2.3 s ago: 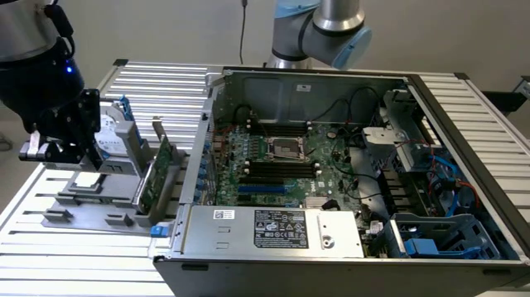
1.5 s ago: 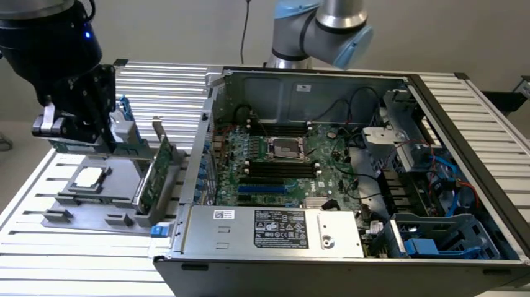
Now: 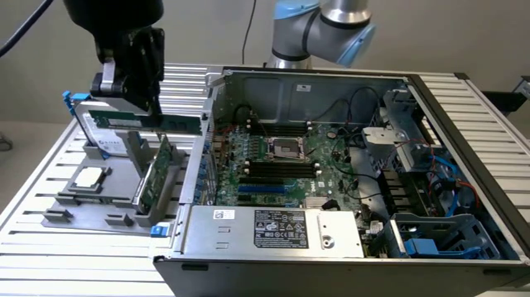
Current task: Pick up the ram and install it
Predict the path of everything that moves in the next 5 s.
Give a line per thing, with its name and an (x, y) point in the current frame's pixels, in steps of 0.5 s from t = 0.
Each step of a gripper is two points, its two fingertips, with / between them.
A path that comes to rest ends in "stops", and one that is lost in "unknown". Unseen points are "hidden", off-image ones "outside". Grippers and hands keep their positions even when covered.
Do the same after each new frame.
green RAM stick: (146, 122) (164, 120) (182, 117) (200, 115) (214, 112) (228, 109) (241, 106) (254, 102) (265, 101) (276, 100) (287, 100)
gripper: (149, 123)/(148, 126) (169, 122)/(168, 124) (187, 120)/(187, 122) (203, 117)/(203, 119) (218, 113)/(218, 115) (233, 110)/(233, 112) (246, 106)/(246, 108) (256, 104)/(256, 106) (267, 102)/(267, 104) (278, 100)/(278, 102) (288, 101)/(289, 102)

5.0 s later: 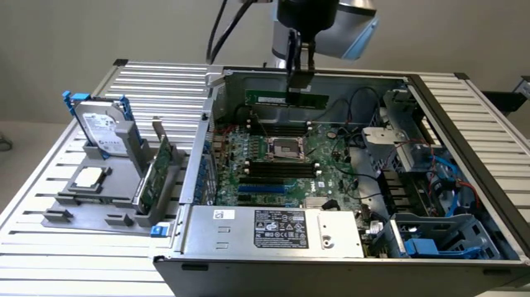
green RAM stick: (287, 100) (289, 100) (292, 101) (292, 101) (292, 102) (292, 102) (292, 102) (292, 107) (291, 111) (291, 115) (290, 120)
gripper: (288, 101)/(289, 102) (295, 100)/(295, 102) (294, 101)/(295, 103) (294, 102)/(295, 104) (295, 103)/(295, 104) (295, 103)/(295, 104) (295, 103)/(295, 104) (295, 103)/(295, 104) (294, 109)/(295, 110) (294, 114)/(294, 115) (293, 121)/(293, 122)

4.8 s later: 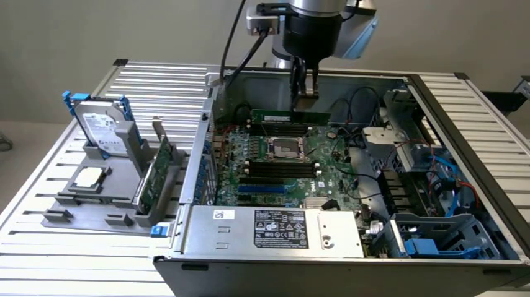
green RAM stick: (291, 118) (290, 124) (288, 130) (288, 135) (287, 139) (287, 143) (286, 147) (286, 150) (286, 153) (285, 157) (285, 160)
gripper: (294, 118)/(294, 120) (293, 125)/(293, 126) (292, 132)/(292, 133) (291, 137)/(291, 138) (290, 140)/(290, 142) (289, 144)/(290, 145) (289, 147)/(289, 149) (288, 150)/(289, 152) (288, 154)/(288, 155) (287, 157)/(288, 158) (287, 160)/(287, 161)

